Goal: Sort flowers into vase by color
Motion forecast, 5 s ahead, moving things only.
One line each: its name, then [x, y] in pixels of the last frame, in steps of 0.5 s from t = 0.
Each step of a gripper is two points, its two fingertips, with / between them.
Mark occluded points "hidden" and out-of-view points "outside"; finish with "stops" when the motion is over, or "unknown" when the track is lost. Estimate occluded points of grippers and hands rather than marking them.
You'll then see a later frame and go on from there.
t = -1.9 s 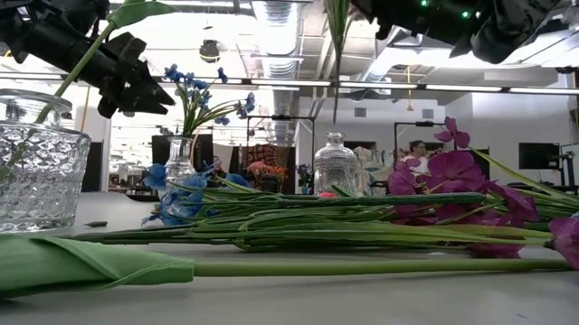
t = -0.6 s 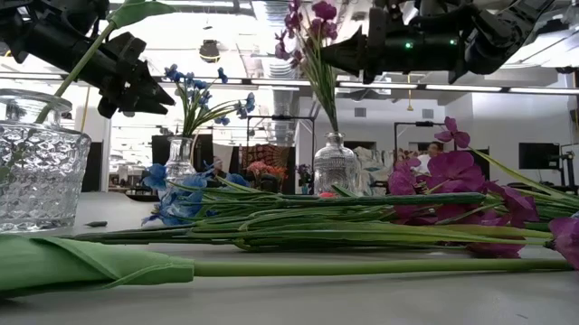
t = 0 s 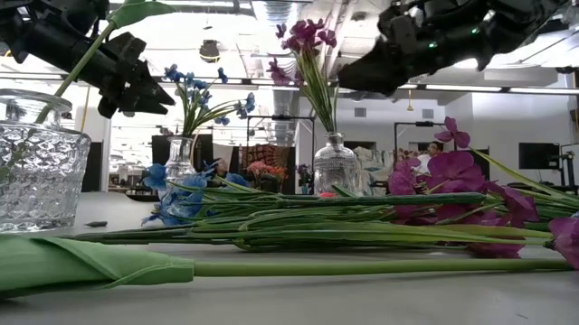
purple flower sprig: [312, 70] [313, 70] [313, 70] [313, 70] [311, 73] [305, 83] stops
red tulip: [362, 198] [362, 198] [362, 198] [362, 198] [364, 197] [364, 183] [316, 127] [267, 54] [255, 17] stops
robot's left gripper: [166, 110]/[172, 103] [166, 110]/[172, 103] [166, 111]/[172, 103] [166, 111]/[172, 103] [166, 111]/[172, 103] [166, 111]/[172, 103] [174, 98]/[178, 88] [185, 62]/[184, 50] [195, 42]/[190, 27] [219, 16]/[215, 2] [245, 9]/outside
robot's right gripper: [338, 76]/[339, 85] [383, 130]/[383, 132] [389, 193]/[387, 191] [383, 218]/[379, 214] [388, 212]/[388, 212] [402, 199]/[401, 199] [339, 136]/[338, 136] [272, 67]/[273, 68] [256, 24]/[256, 25] [255, 20]/[256, 22] [254, 16]/[255, 17]

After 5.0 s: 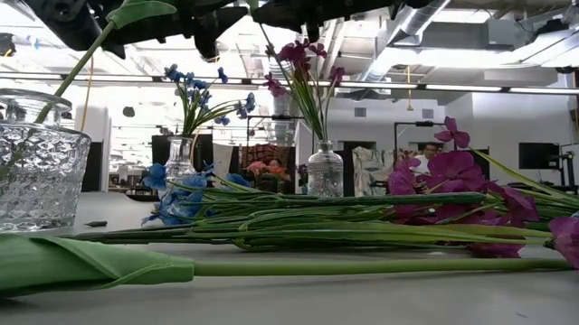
red tulip: [255, 14] [257, 13] [257, 13] [257, 13] [257, 13] [256, 12] [246, 14] [220, 20] [170, 20] [107, 19] [68, 18]
robot's left gripper: [245, 9]/outside outside outside outside outside outside outside outside outside outside outside
robot's right gripper: [254, 16]/[255, 17] [253, 8]/[254, 10] [253, 8]/[254, 9] [253, 8]/[254, 9] [253, 8]/[254, 10] [253, 6]/[255, 11] [266, 1]/[270, 12] [283, 2]/[286, 15] [282, 2]/[284, 16] [282, 2]/[285, 17] [291, 21]/[295, 38]

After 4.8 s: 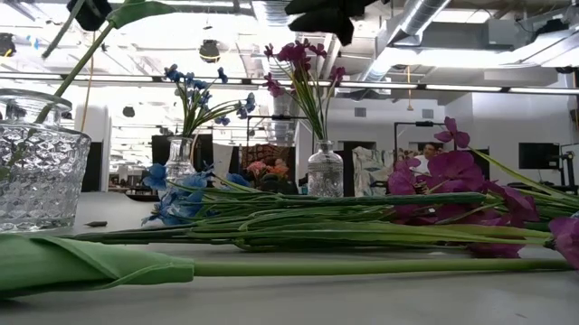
red tulip: [70, 18] [65, 18] [61, 28] [58, 40] [55, 49] [50, 60] [40, 69] [34, 72] [39, 72] stops
robot's left gripper: outside outside outside outside outside outside outside outside outside [41, 43]/[16, 14] [111, 84]/[104, 72]
robot's right gripper: [287, 13]/[290, 29] [294, 25]/[298, 41] [294, 25]/[298, 41] [294, 25]/[298, 41] [294, 25]/[298, 41] [294, 25]/[298, 41] [294, 25]/[298, 42] [294, 25]/[298, 42] [294, 25]/[298, 42] [294, 25]/[298, 42] [297, 17]/[300, 36]

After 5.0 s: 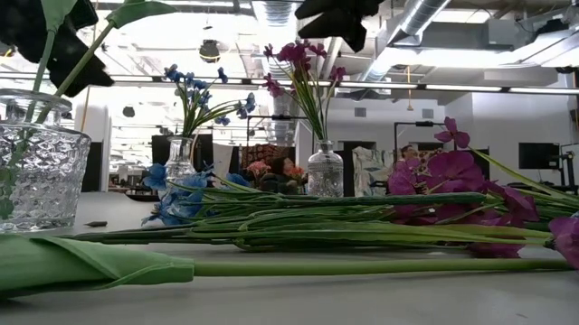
red tulip: [41, 72] [41, 72] [41, 72] [41, 72] [41, 72] [41, 72] [41, 72] [41, 72] [41, 72] [60, 72] [66, 72]
blue flower sprig: [253, 201] [253, 201] [253, 201] [253, 205] [249, 208] [231, 203] [222, 164] [234, 86] [246, 7] [265, 13] [264, 13]
purple flower sprig: [389, 226] [389, 226] [389, 226] [394, 226] [401, 227] [406, 224] stops
robot's left gripper: [111, 84]/[104, 72] [119, 87]/[115, 77] [117, 87]/[112, 77] [117, 88]/[112, 77] [117, 88]/[112, 78] [117, 88]/[112, 78] [117, 88]/[112, 77] [123, 82]/[118, 72] [153, 18]/[149, 5] outside outside
robot's right gripper: [297, 17]/[300, 36] [274, 48]/[283, 73] [266, 145]/[283, 165] [262, 180]/[280, 197] [258, 217]/[274, 228] [263, 220]/[265, 221] [253, 140]/[256, 143] [263, 49]/[264, 52] [249, 2]/[250, 4] outside outside

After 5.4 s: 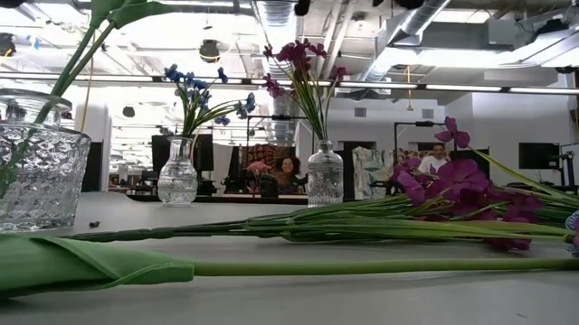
blue flower sprig: [257, 14] [221, 18] [214, 18] [211, 22] [209, 22] [207, 22] [164, 20] [154, 32] [155, 46] [157, 58] [162, 61]
robot's left gripper: outside outside outside outside outside outside outside [147, 24]/[147, 24] [155, 42]/[155, 42] [166, 58]/[166, 58] [166, 48]/[166, 48]
robot's right gripper: outside outside outside outside outside outside outside outside/[284, 15] [276, 13]/[282, 28] [277, 17]/[284, 32] [277, 20]/[284, 35]

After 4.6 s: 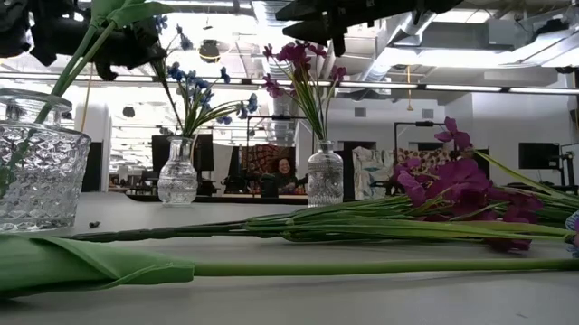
blue flower sprig: [159, 56] [162, 62] [165, 68] [169, 79] [166, 96] [163, 99] stops
robot's left gripper: [165, 54]/[166, 54] [166, 47]/[166, 47] [169, 60]/[169, 60] [181, 93]/[182, 93] [157, 102]/[168, 101] [134, 90]/[145, 88] [123, 72]/[128, 63] [116, 73]/[116, 59] [151, 81]/[149, 65] stops
robot's right gripper: [277, 18]/[284, 33] [278, 20]/[284, 35] [277, 20]/[284, 35] [277, 20]/[284, 35] [277, 19]/[284, 34] [278, 19]/[284, 34] [304, 6]/[309, 23] [358, 2]/[360, 28] [441, 45]/[450, 72] [521, 127]/[529, 141] [561, 203]/[565, 198]

